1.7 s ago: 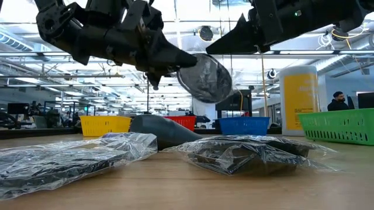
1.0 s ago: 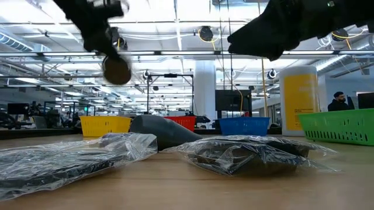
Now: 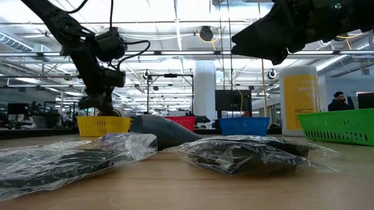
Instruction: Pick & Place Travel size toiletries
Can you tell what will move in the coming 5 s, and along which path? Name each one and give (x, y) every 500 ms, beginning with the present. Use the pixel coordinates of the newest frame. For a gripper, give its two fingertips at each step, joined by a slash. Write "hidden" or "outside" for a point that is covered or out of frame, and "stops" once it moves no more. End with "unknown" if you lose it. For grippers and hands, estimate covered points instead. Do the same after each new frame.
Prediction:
yellow basket: (104, 126) (104, 126) (104, 126) (96, 126) (96, 126) (103, 126) (104, 126) stops
robot's left gripper: (113, 111)/(111, 115) (107, 93)/(105, 101) (115, 111)/(116, 112) (99, 120)/(99, 120) (102, 116)/(102, 116) (116, 124)/(116, 124) (114, 113)/(114, 113) (130, 117)/(131, 117) (142, 106)/(142, 106) (155, 74)/(155, 74) (178, 74)/(179, 73)
robot's right gripper: (232, 39)/(232, 49) (232, 39)/(231, 50) (231, 40)/(231, 50) (232, 40)/(231, 50) (233, 42)/(232, 53) (233, 42)/(232, 52) (233, 42)/(232, 52) (232, 41)/(232, 52) (234, 48)/(234, 57) (254, 79)/(245, 89) (290, 98)/(275, 103)

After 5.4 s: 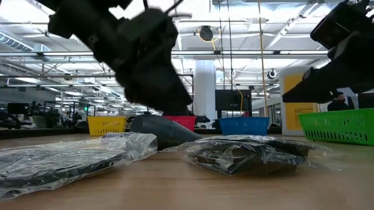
gray travel bottle: (165, 132) (167, 132) (206, 112) (212, 113) (217, 114) (223, 117) (228, 106) (236, 95) (244, 110) hidden hidden
robot's left gripper: (180, 115)/(190, 104) (163, 136)/(171, 133) (199, 114)/(204, 106) (209, 105)/(214, 97) (210, 104)/(215, 95) (213, 86)/(217, 60) (168, 84)/(178, 78) (158, 93)/(171, 85) (159, 91)/(172, 83) stops
robot's right gripper: (297, 87)/(283, 99) (281, 87)/(272, 97) (252, 81)/(242, 91) (220, 99)/(212, 104) (213, 105)/(209, 108) (224, 125)/(222, 127) (224, 98)/(228, 103) (240, 96)/(248, 98) (243, 118)/(253, 119) (241, 120)/(254, 121) (215, 87)/(224, 90)

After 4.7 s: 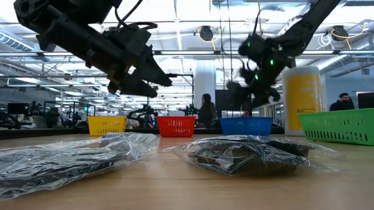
wrapped round black compact: (245, 144) (245, 144) (245, 140) (245, 140) (244, 144) (243, 145) (242, 144) (227, 110) (221, 95) (216, 91) (204, 96)
wrapped round black brush: (248, 156) (248, 156) (246, 150) (242, 151) (237, 157) stops
robot's left gripper: (159, 94)/(172, 84) (162, 72)/(167, 60) (156, 70)/(159, 49) (167, 83)/(168, 65) (189, 78)/(194, 65) (189, 106)/(196, 87) (191, 106)/(196, 93) (197, 94)/(201, 80) (205, 87)/(210, 60) (207, 80)/(207, 79) (202, 94)/(202, 93)
robot's right gripper: (233, 109)/(245, 111) (214, 86)/(218, 88) (238, 126)/(224, 136) (230, 143)/(227, 144) (214, 88)/(214, 88) (233, 131)/(231, 134) (236, 140)/(236, 140) (222, 93)/(222, 93) (213, 77)/(213, 77) (212, 75)/(212, 75) (220, 69)/(221, 71)

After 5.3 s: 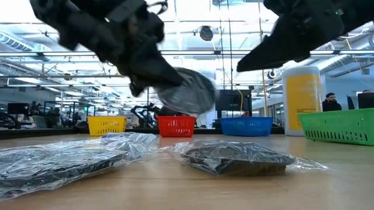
wrapped round black compact: (186, 91) (120, 81) (106, 84) (106, 99) (106, 115) hidden hidden hidden hidden hidden hidden
robot's left gripper: (181, 85)/(181, 82) (120, 76)/(120, 76) (107, 80)/(107, 81) (108, 92)/(109, 93) (105, 108)/(106, 109) (110, 113)/(115, 117) (107, 103)/(113, 105) (113, 118)/(115, 119) (120, 107)/(121, 108) (143, 72)/(143, 71) (157, 48)/(157, 46)
robot's right gripper: (238, 64)/(236, 69) (255, 76)/(252, 84) (258, 76)/(253, 84) (250, 77)/(247, 84) (249, 77)/(247, 84) (249, 77)/(246, 84) (247, 78)/(245, 85) (245, 75)/(243, 83) (245, 75)/(243, 83) (248, 70)/(244, 79) (272, 54)/(256, 69)

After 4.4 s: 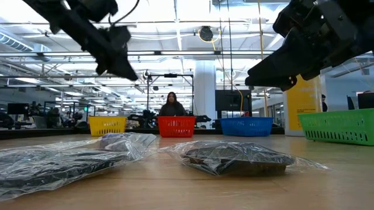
wrapped round black brush: (237, 159) (237, 159) (237, 159) (237, 159) (236, 157) (232, 149) (227, 120) (211, 97) (209, 103) (201, 95) (197, 89)
robot's left gripper: (137, 80)/(138, 79) (155, 47)/(155, 46) (172, 51)/(172, 49) (184, 30)/(183, 26) (183, 45)/(181, 33) (184, 52)/(181, 37) (189, 61)/(190, 48) (181, 96)/(188, 75) (184, 93)/(188, 76) (185, 92)/(189, 66) (186, 83)/(187, 68)
robot's right gripper: (247, 73)/(244, 81) (265, 60)/(253, 73) (279, 79)/(249, 98) (242, 102)/(221, 120) (225, 145)/(208, 150) (216, 145)/(209, 146) (211, 101)/(211, 101) (199, 79)/(199, 79) (199, 86)/(199, 86) (195, 78)/(195, 78) (193, 73)/(193, 73)

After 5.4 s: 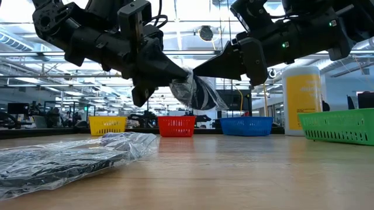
wrapped round black brush: (195, 91) (189, 98) (175, 59) (139, 52) (119, 80) (113, 96) (113, 111) (113, 119) (114, 119) (114, 123) hidden
robot's left gripper: (186, 79)/(187, 76) (182, 89)/(183, 85) (183, 49)/(182, 46) (138, 47)/(137, 45) (112, 73)/(112, 74) (116, 92)/(116, 92) (115, 108)/(115, 110) (104, 111)/(103, 116) (117, 97)/(119, 97) (118, 117)/(118, 117) (114, 125)/(114, 125)
robot's right gripper: (193, 73)/(194, 73) (202, 70)/(203, 70) (253, 72)/(247, 77) (254, 76)/(249, 82) (253, 76)/(248, 81) (253, 76)/(248, 81) (252, 73)/(248, 79) (252, 72)/(247, 78) (244, 73)/(241, 79) (241, 68)/(238, 75) (240, 68)/(238, 74)

